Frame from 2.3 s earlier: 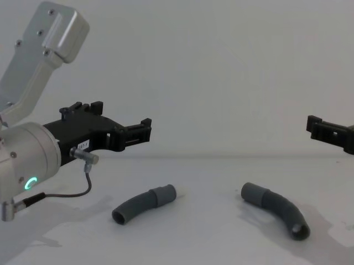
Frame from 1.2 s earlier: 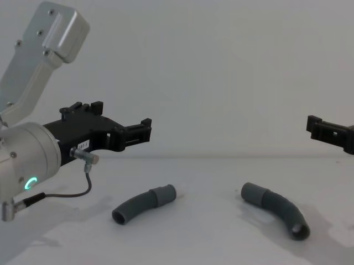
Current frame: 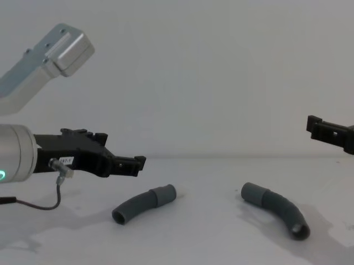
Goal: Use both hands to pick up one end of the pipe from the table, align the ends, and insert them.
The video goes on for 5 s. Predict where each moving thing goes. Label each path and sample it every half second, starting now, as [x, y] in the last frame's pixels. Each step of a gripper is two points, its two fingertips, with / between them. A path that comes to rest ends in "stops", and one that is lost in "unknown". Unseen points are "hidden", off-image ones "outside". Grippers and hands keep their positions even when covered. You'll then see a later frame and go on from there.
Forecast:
robot's left gripper: [106, 137]/[142, 161] [118, 138]/[150, 161] [122, 150]/[153, 171] [126, 162]/[157, 182] [132, 168]/[162, 187] [139, 171]/[169, 189] [142, 175]/[172, 193] [143, 180]/[172, 198] [144, 185]/[171, 201] [150, 189]/[164, 198] [151, 190]/[162, 196]

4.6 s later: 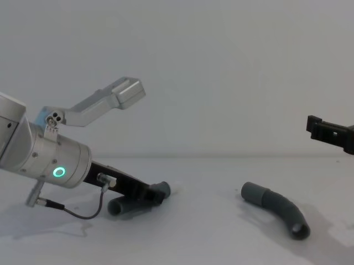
robot's right gripper: [310, 122]/outside [310, 122]/outside [310, 122]/outside [310, 122]/outside [310, 122]/outside [310, 122]/outside [310, 122]/outside [302, 134]/[351, 123] [277, 162]/[320, 142] [270, 169]/[310, 150] [268, 183]/[306, 167]

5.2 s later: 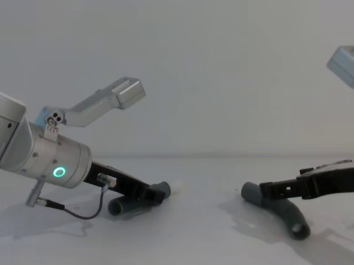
gray hose with white connector: [142, 198] [142, 198] [142, 198] [142, 198] [142, 198] [142, 198] [142, 198] [143, 198] [154, 181] [164, 161] [167, 149]
gray hose with wide cuff: [278, 206] [278, 206] [278, 206] [278, 206] [272, 207] [268, 208] [268, 210] [268, 210] [270, 179] [286, 157] [292, 153]
robot's left gripper: [151, 190]/[162, 197] [151, 190]/[162, 197] [151, 190]/[162, 197] [151, 190]/[162, 197] [151, 190]/[162, 197] [151, 190]/[162, 197] [151, 190]/[162, 197] [152, 190]/[162, 196] [162, 174]/[173, 181] [177, 153]/[185, 162] [180, 139]/[185, 151]
robot's right gripper: [264, 190]/[302, 174] [258, 201]/[295, 186] [253, 208]/[289, 195] [249, 211]/[285, 201] [252, 211]/[280, 204] [262, 209]/[272, 206] [262, 209]/[272, 206] [262, 209]/[272, 206] [262, 181]/[272, 178] [276, 153]/[284, 148] [286, 154]/[291, 147]

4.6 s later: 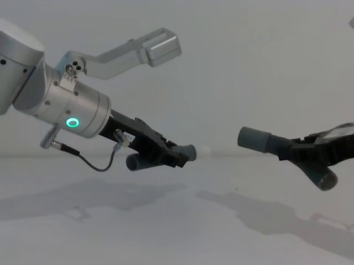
gray hose with white connector: [166, 157] [167, 147] [169, 137] [173, 130] [174, 128] [175, 129] [175, 129] [173, 130] [171, 131] [169, 133] [168, 133]
robot's left gripper: [178, 150]/[185, 160] [180, 138]/[185, 150] [185, 132]/[187, 145] [190, 123]/[191, 138] [191, 121]/[192, 136] [192, 121]/[193, 136] [194, 122]/[195, 137] [191, 123]/[192, 137] [188, 123]/[189, 138] [186, 127]/[187, 141] [186, 126]/[186, 141]
robot's right gripper: [279, 152]/[286, 147] [286, 154]/[291, 147] [283, 154]/[287, 148] [277, 157]/[281, 150] [280, 156]/[283, 150] [282, 152]/[286, 145] [283, 149]/[286, 142] [286, 155]/[290, 148] [286, 156]/[289, 149] [282, 151]/[285, 144] [279, 153]/[283, 146]

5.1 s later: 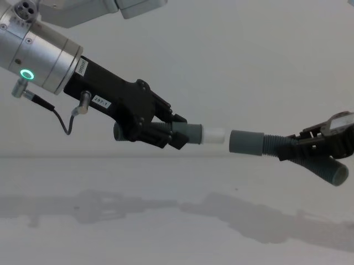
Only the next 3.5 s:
gray hose with wide cuff: [289, 151] [287, 146] [283, 141] [280, 143] [278, 142] [277, 140] [277, 138] [277, 137]
robot's right gripper: [278, 153]/[282, 146] [276, 148]/[279, 142] [271, 141]/[275, 135] [267, 143]/[270, 137] [265, 143]/[269, 137] [263, 138]/[267, 133] [260, 133]/[264, 128] [259, 131]/[262, 127]

